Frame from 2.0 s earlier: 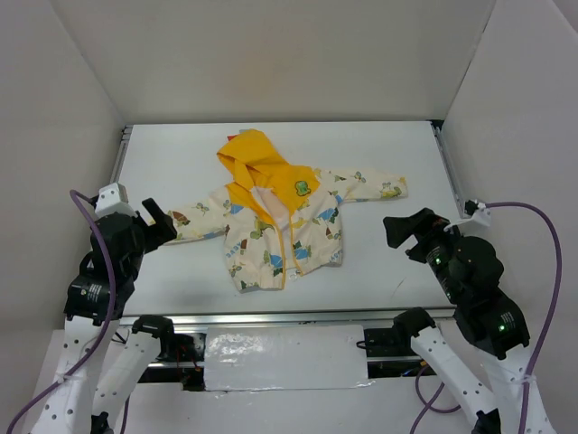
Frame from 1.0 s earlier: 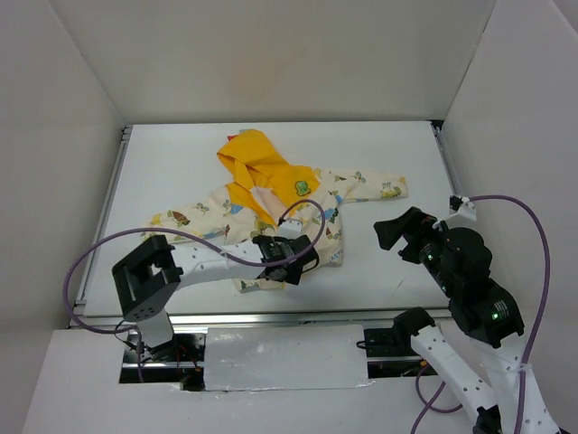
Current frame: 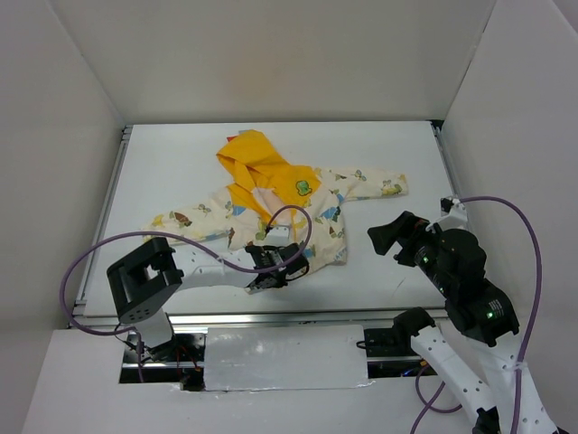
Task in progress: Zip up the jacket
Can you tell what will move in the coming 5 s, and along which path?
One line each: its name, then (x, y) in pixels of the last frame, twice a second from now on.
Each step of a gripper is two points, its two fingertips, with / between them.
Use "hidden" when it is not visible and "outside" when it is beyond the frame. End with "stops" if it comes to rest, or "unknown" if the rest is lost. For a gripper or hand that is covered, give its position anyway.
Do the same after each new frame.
robot's left gripper: (273, 277)/(276, 277) (276, 260)/(276, 260) (268, 251)/(268, 251) (271, 251)/(271, 251) (267, 255)/(277, 254) (273, 261)/(282, 260) (280, 261)/(284, 260) (282, 261)/(282, 261) (279, 262)/(281, 261) (280, 261)/(282, 261) (276, 264)/(276, 264)
robot's right gripper: (370, 229)/(397, 236) (342, 232)/(366, 236) (297, 253)/(313, 253) (275, 249)/(284, 252) (275, 247)/(275, 247) (277, 246)/(277, 246) (277, 245)/(277, 245) (275, 246)/(278, 247) (276, 255)/(276, 255) (280, 253)/(280, 253) (283, 252)/(295, 251)

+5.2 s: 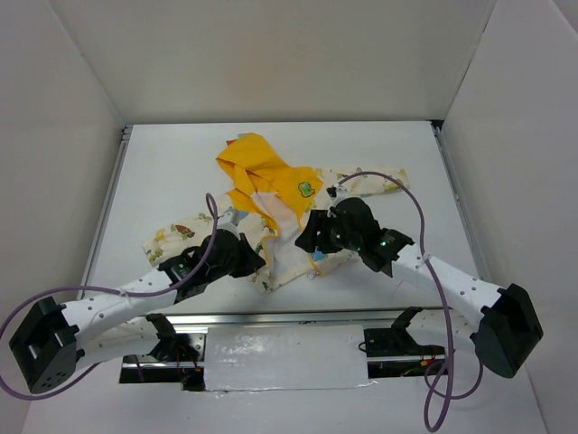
yellow and cream hooded jacket: (275, 215) (275, 215) (275, 215) (267, 212) (260, 209) stops
robot's left gripper: (264, 260)/(264, 260) (240, 259)/(240, 259) (239, 260)/(239, 260) (225, 253)/(225, 253) (222, 238)/(222, 238) (225, 249)/(225, 249) (226, 253)/(226, 253) (227, 256)/(227, 256) (233, 244)/(233, 244) (240, 232)/(240, 232) (246, 229)/(246, 229)
robot's right gripper: (297, 243)/(312, 242) (316, 274)/(333, 269) (319, 266)/(336, 262) (295, 275)/(309, 272) (264, 269)/(279, 267) (270, 275)/(281, 272) (269, 276)/(277, 274) (272, 273)/(272, 273) (262, 250)/(262, 250) (268, 222)/(268, 222) (260, 240)/(260, 240)

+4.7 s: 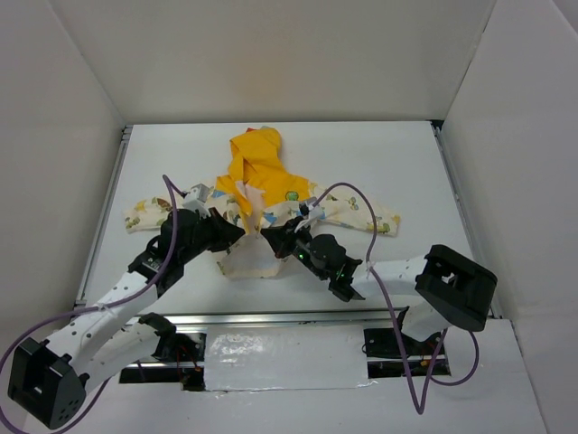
robot's left gripper: (243, 229)/(243, 229) (246, 230)/(246, 230) (247, 232)/(247, 232) (248, 232)/(248, 232) (251, 232)/(251, 232) (254, 234)/(254, 234) (254, 235)/(254, 235) (256, 238)/(256, 238) (261, 242)/(261, 242) (265, 249)/(265, 249) (267, 254)/(267, 254)
robot's right gripper: (263, 229)/(263, 229) (260, 245)/(260, 245) (263, 241)/(263, 241) (263, 240)/(263, 240) (264, 239)/(264, 239) (267, 238)/(267, 238) (268, 239)/(268, 239) (268, 239)/(268, 239) (270, 237)/(270, 237) (267, 238)/(275, 236) (270, 222)/(290, 220)

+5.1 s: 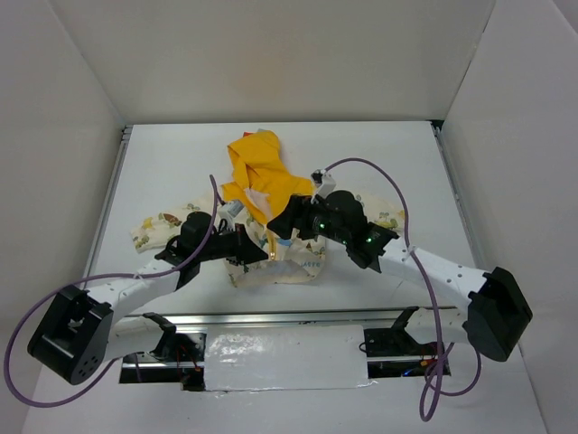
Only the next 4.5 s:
yellow and cream hooded jacket: (266, 213) (267, 213) (267, 213) (267, 213) (267, 213) (270, 216) (275, 215) (290, 201) (301, 186) (309, 190)
robot's left gripper: (268, 254)/(268, 254) (268, 256)/(268, 256) (268, 257)/(268, 257) (269, 257)/(269, 257) (269, 256)/(269, 256) (273, 257)/(273, 257) (276, 262)/(276, 262) (274, 243)/(274, 243) (261, 248)/(281, 250) (187, 206)/(213, 191)
robot's right gripper: (268, 225)/(288, 222) (274, 273)/(288, 271) (268, 267)/(277, 267) (269, 266)/(272, 266) (270, 265)/(270, 265) (277, 249)/(277, 249) (279, 232)/(279, 232) (306, 143)/(306, 143) (311, 89)/(324, 107) (364, 79)/(390, 95)

